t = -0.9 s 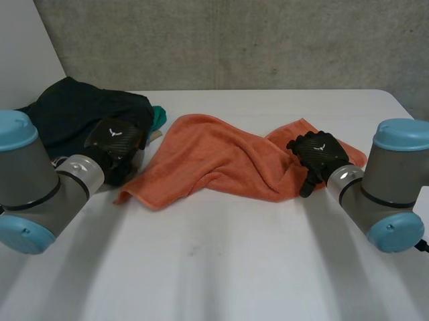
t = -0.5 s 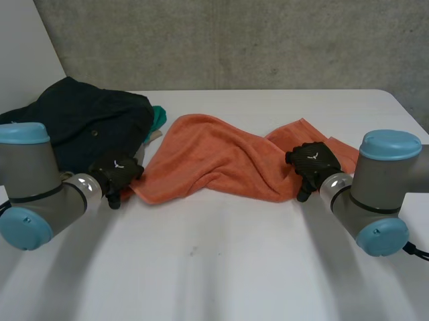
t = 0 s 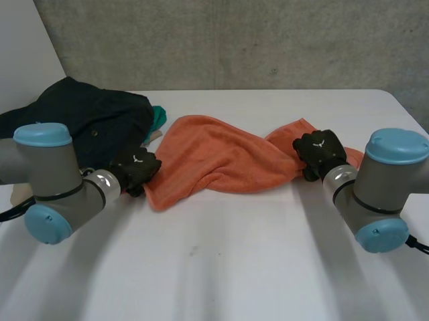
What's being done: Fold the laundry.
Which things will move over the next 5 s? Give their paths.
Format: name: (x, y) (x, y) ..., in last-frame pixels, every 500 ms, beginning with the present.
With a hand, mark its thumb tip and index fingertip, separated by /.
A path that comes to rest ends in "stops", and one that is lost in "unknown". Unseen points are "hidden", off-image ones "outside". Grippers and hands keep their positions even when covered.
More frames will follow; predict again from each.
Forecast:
orange towel: (240, 158) (261, 124) (231, 174) (208, 154) (211, 171) (231, 130) (238, 119) (258, 148) (258, 188) (258, 191) (249, 51)
left robot hand: (138, 193)/(148, 180) (121, 62)/(126, 42) (141, 106)/(149, 88) (158, 64)/(165, 45) (129, 108)/(138, 92) (123, 62)/(131, 50) (117, 104)/(123, 90) (113, 132)/(118, 120) (100, 194)/(110, 180) (91, 188)/(103, 173) outside
right robot hand: (308, 178)/(300, 159) (361, 54)/(353, 32) (323, 118)/(320, 67) (278, 204)/(274, 158) (335, 165)/(329, 144) (354, 92)/(337, 72) (326, 132)/(317, 119) (341, 202)/(330, 165) (389, 218)/(376, 192) (427, 184)/(415, 167) outside

